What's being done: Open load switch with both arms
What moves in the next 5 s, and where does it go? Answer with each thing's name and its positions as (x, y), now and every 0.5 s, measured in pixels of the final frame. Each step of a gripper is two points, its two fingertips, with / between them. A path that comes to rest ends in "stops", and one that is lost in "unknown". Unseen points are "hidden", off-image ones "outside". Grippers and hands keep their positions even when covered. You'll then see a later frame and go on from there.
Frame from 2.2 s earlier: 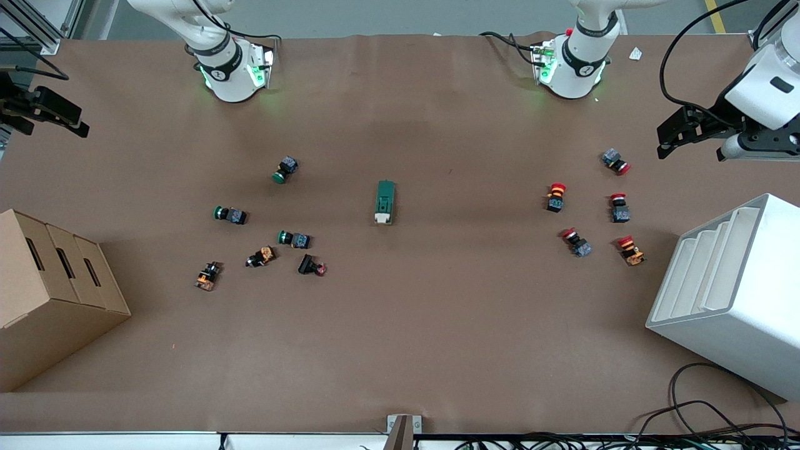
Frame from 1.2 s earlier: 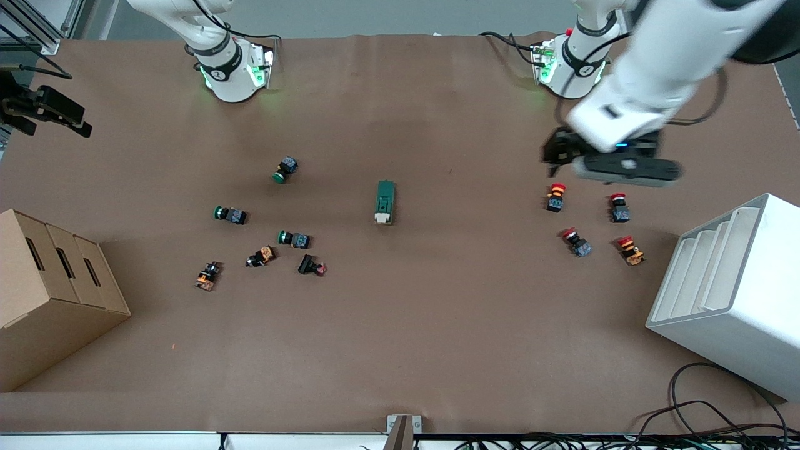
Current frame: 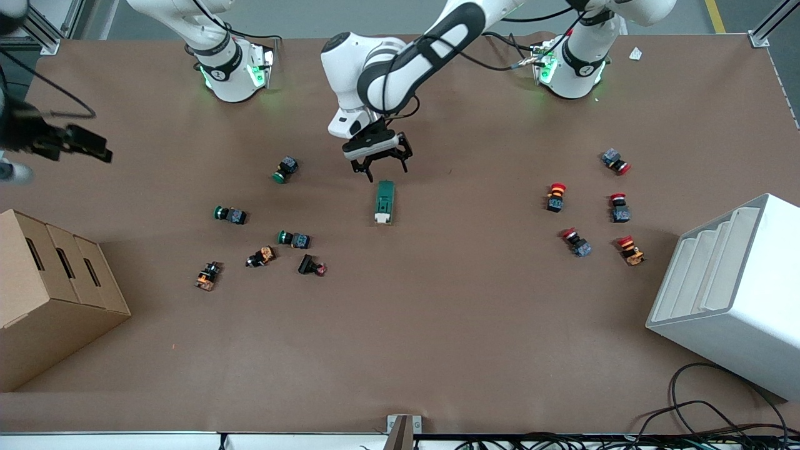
robot's left gripper: (373, 180)/(405, 171) (369, 182)/(399, 175) (371, 191)/(401, 189) (372, 193)/(402, 192) (372, 193)/(402, 192) (374, 198)/(404, 196) stops
robot's right gripper: (61, 156)/(110, 157) (101, 191)/(143, 197) (197, 198)/(229, 221) (286, 198)/(308, 229) (352, 206)/(364, 238) (370, 201)/(380, 232) (378, 189)/(387, 220) (375, 191)/(384, 222) (374, 182)/(384, 213) (371, 172)/(384, 201) (375, 162)/(389, 191)

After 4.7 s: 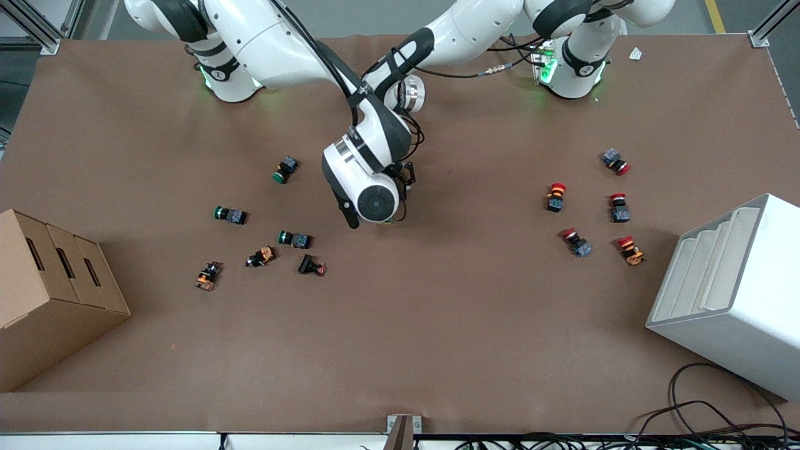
robot's left gripper: (374, 201)/(404, 200) (373, 201)/(404, 200) (368, 201)/(399, 201) (360, 198)/(391, 191) (357, 198)/(392, 189) (377, 201)/(416, 190) (471, 211)/(518, 201) (579, 212)/(632, 203) (641, 173)/(695, 170) (635, 157)/(689, 158) (644, 152)/(696, 156)
robot's right gripper: (372, 167)/(385, 196) (375, 162)/(389, 191) (359, 180)/(378, 206) (308, 216)/(335, 238) (245, 246)/(279, 258) (137, 256)/(176, 258) (94, 239)/(138, 239) (86, 233)/(132, 233) (86, 225)/(132, 224) (80, 206)/(128, 204) (64, 156)/(114, 154)

